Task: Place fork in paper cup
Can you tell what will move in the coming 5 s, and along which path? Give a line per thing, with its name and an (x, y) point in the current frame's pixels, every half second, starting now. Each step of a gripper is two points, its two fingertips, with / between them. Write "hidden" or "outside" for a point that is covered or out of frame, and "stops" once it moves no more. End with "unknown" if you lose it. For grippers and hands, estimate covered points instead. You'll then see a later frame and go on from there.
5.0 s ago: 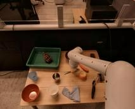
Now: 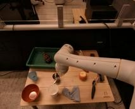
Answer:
metal fork: (58, 79) (57, 80) (57, 81) (57, 81) (56, 82) (56, 83) (55, 84) (55, 85) (55, 86) (54, 87) (54, 87)
robot gripper: (58, 76)/(61, 77) (58, 77)/(60, 77) (57, 77)/(60, 78) (57, 78)/(59, 79) (56, 79)/(59, 80) (56, 80)/(58, 80) (56, 81)/(58, 81) (55, 81)/(57, 82) (55, 82)/(57, 83) (54, 83)/(56, 83) (54, 84)/(56, 84)

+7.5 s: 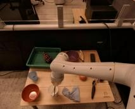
metal fork: (55, 89) (55, 90) (58, 89) (65, 85) (68, 83) stops
white paper cup: (53, 91) (53, 91) (54, 92) (55, 93) (49, 95) hidden hidden hidden hidden hidden hidden
robot gripper: (54, 85)/(56, 86) (54, 86)/(56, 86) (54, 86)/(56, 86) (53, 87)/(56, 87) (53, 87)/(55, 87) (53, 86)/(56, 86) (49, 86)/(60, 87) (45, 85)/(64, 87) stops

